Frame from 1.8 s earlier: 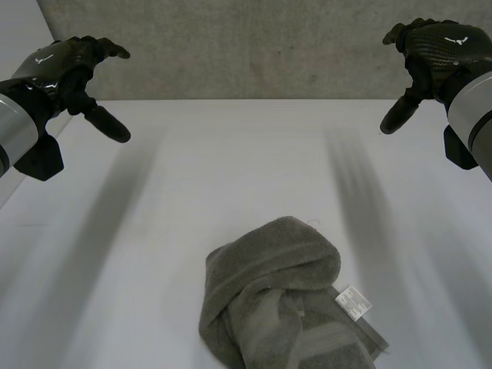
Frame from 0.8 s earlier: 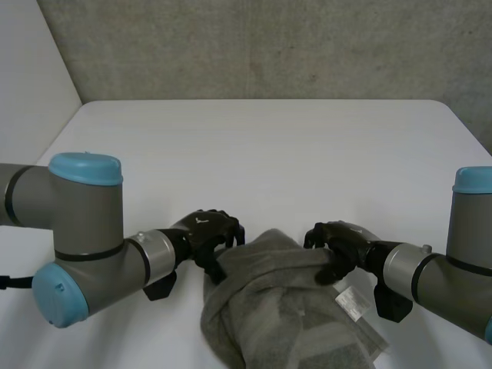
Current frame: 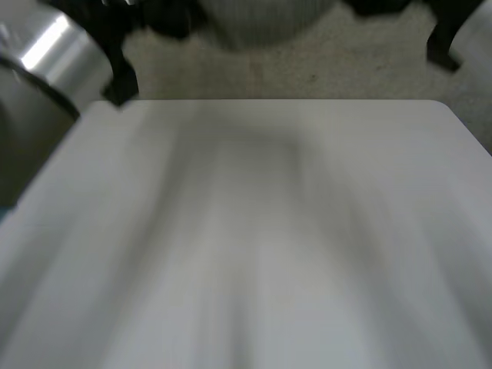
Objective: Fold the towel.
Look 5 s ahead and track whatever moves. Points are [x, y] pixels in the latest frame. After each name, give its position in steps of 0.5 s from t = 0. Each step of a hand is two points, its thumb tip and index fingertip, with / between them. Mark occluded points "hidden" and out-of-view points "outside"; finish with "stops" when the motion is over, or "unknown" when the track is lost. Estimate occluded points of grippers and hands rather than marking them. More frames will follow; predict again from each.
gray towel: [258, 12] [243, 243] [245, 245] [246, 248] [246, 248] [246, 248] [243, 245] [228, 231] [215, 204] [215, 120] [215, 37]
left robot hand: [184, 32]/[204, 17] [201, 267]/[217, 228] [196, 254]/[221, 219] [192, 242]/[220, 213] [191, 233]/[207, 220] [188, 234]/[203, 220] [177, 230]/[192, 216] [141, 207]/[154, 193] [111, 175]/[122, 161] [108, 107]/[118, 93] [104, 40]/[114, 25]
right robot hand: [360, 11]/[342, 0] [324, 304]/[270, 253] [323, 317]/[275, 260] [322, 325]/[283, 270] [322, 319]/[297, 288] [327, 327]/[297, 290] [330, 325]/[298, 285] [324, 284]/[301, 254] [323, 234]/[306, 210] [341, 141]/[324, 116] [358, 49]/[342, 22]

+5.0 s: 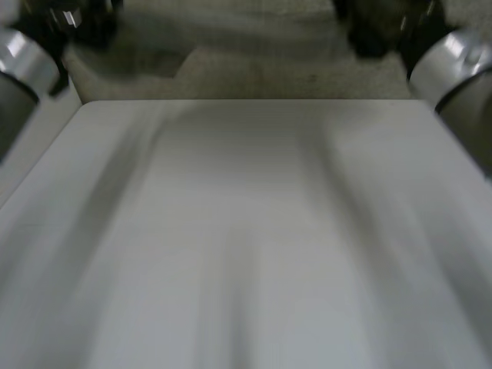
gray towel: [215, 37] [224, 115] [232, 194] [235, 201] [235, 201] [236, 200] [237, 199] [237, 199] [227, 175] [238, 212] [244, 230]
left robot hand: [104, 40]/[114, 25] [112, 133]/[123, 118] [121, 226]/[131, 211] [121, 233]/[131, 218] [121, 234]/[131, 220] [120, 236]/[131, 222] [120, 237]/[131, 222] [118, 237]/[128, 222] [103, 188]/[114, 168] [102, 187]/[113, 171] [105, 194]/[116, 178]
right robot hand: [358, 49]/[342, 22] [351, 145]/[331, 117] [344, 240]/[319, 212] [323, 236]/[292, 213] [311, 251]/[287, 236] [326, 247]/[306, 231] [337, 241]/[319, 224] [333, 250]/[316, 233] [378, 155]/[357, 133] [375, 184]/[355, 165] [368, 213]/[347, 197]

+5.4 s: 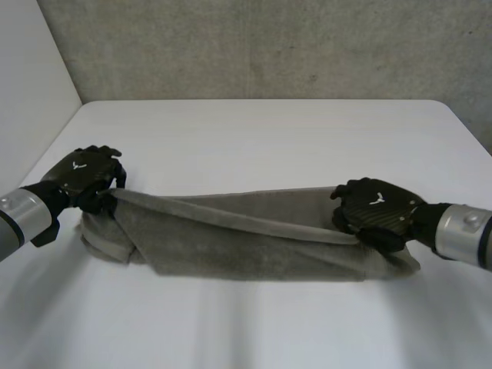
gray towel: [246, 234] [246, 234] [246, 234] [248, 211] [244, 197] [240, 183] [241, 184] [242, 169] [246, 177] [252, 207] [246, 199]
left robot hand: [110, 203]/[120, 188] [108, 205]/[118, 190] [108, 206]/[118, 191] [115, 163]/[125, 149] [125, 181]/[135, 166] [135, 200]/[144, 182] [117, 206]/[127, 189] [97, 182]/[107, 165] [98, 168]/[108, 152] [113, 176]/[123, 162] [121, 170]/[130, 155]
right robot hand: [360, 237]/[338, 224] [360, 242]/[321, 218] [360, 208]/[340, 192] [367, 177]/[351, 160] [359, 204]/[341, 186] [350, 232]/[331, 211] [364, 231]/[347, 211] [393, 188]/[380, 169] [401, 164]/[389, 147] [390, 173]/[374, 157] [373, 168]/[359, 150]

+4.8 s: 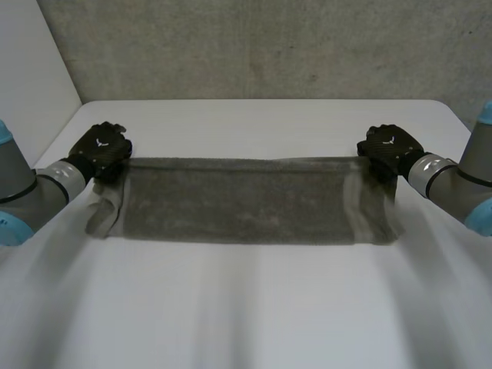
gray towel: [246, 201] [246, 197] [246, 200] [248, 200] [250, 200] [259, 204] [274, 211] stops
left robot hand: [119, 169]/[128, 155] [123, 171]/[132, 155] [112, 168]/[135, 118] [126, 192]/[150, 138] [139, 216]/[165, 159] [142, 225]/[168, 165] [137, 223]/[163, 161] [156, 216]/[185, 154] [243, 230]/[275, 172] [240, 220]/[268, 164] [216, 205]/[238, 149]
right robot hand: [375, 169]/[361, 152] [371, 167]/[357, 147] [381, 151]/[359, 96] [388, 178]/[369, 136] [394, 204]/[378, 177] [343, 210]/[325, 187] [253, 203]/[230, 177] [256, 224]/[233, 188] [339, 261]/[305, 204] [354, 262]/[323, 211] [351, 254]/[328, 216]

